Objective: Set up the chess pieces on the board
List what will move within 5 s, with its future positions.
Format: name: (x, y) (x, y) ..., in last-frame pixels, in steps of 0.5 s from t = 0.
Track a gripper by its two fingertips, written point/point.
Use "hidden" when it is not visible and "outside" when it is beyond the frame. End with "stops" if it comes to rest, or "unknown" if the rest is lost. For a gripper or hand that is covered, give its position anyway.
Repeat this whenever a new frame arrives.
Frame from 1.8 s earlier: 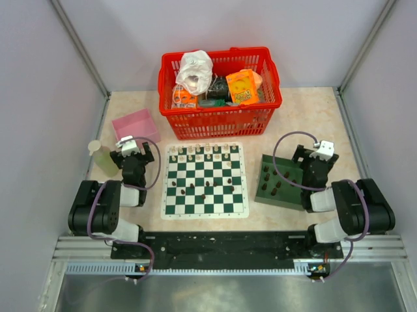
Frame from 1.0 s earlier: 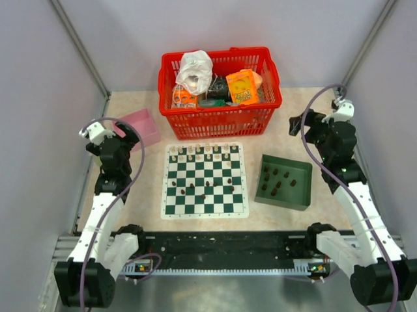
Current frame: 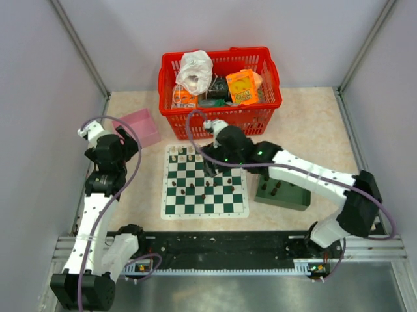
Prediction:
robot's left gripper: (111, 155)/(130, 140) (96, 168)/(113, 150) (94, 176)/(109, 157) (91, 182)/(105, 162) stops
robot's right gripper: (205, 169)/(218, 161) (183, 180)/(191, 174) (173, 177)/(183, 171) (169, 176)/(178, 171) (168, 183)/(175, 178) (171, 184)/(176, 181) (170, 183)/(174, 180) (172, 182)/(173, 181) (168, 189)/(169, 188) (169, 193)/(170, 192) (171, 196)/(171, 195)

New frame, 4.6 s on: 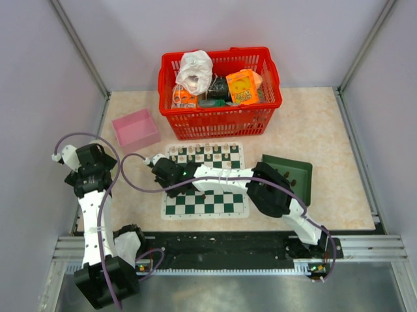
robot's right gripper: (169, 193)/(170, 192) (171, 196)/(171, 195) (170, 196)/(171, 196) (169, 197)/(170, 196) (168, 199)/(171, 196) (166, 196)/(174, 189) (207, 160)/(217, 157) (228, 161)/(235, 160) (227, 161)/(233, 160) stops

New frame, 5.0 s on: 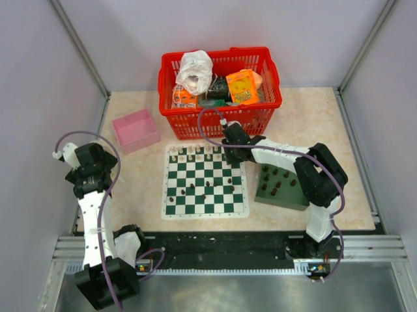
robot's right gripper: (228, 161)/(232, 160) (228, 161)/(231, 160) (228, 162)/(232, 161) (232, 159)/(233, 158) (233, 154)/(235, 154) (232, 154)/(234, 153) (233, 153)/(235, 152) (234, 153)/(236, 152) (234, 154)/(236, 153) (232, 154)/(238, 153) (218, 154)/(229, 151)

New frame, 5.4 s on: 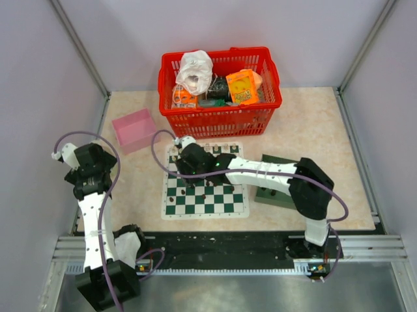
robot's right gripper: (183, 180)/(191, 175) (178, 193)/(184, 189) (179, 192)/(183, 189) (181, 191)/(183, 190) (181, 196)/(183, 195) (180, 197)/(182, 196) (179, 198)/(181, 196) (178, 197)/(183, 194) (183, 178)/(189, 175) (189, 186)/(194, 183) (190, 187)/(194, 184)

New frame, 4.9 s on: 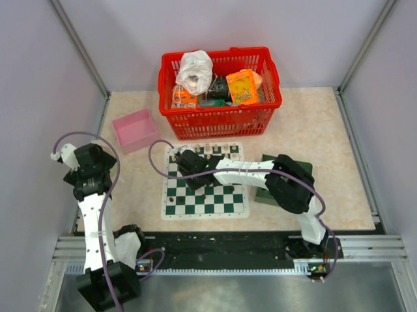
robot's right gripper: (190, 187)/(194, 184) (190, 186)/(194, 184) (190, 185)/(192, 184) (187, 190)/(188, 189) (188, 197)/(189, 196) (188, 197)/(189, 196) (188, 198)/(190, 197) (187, 200)/(192, 196) (194, 189)/(200, 185) (199, 196)/(205, 192) (201, 196)/(204, 194)

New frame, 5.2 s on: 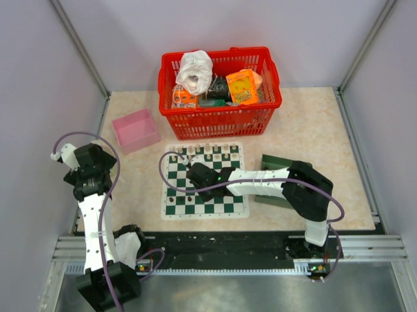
robot's right gripper: (202, 196)/(204, 195) (202, 197)/(203, 196) (199, 197)/(200, 196) (198, 197)/(200, 196) (196, 198)/(200, 195) (195, 185)/(202, 181) (202, 186)/(210, 182) (203, 183)/(209, 180) (205, 183)/(208, 181) (206, 181)/(207, 180) (208, 193)/(209, 192)

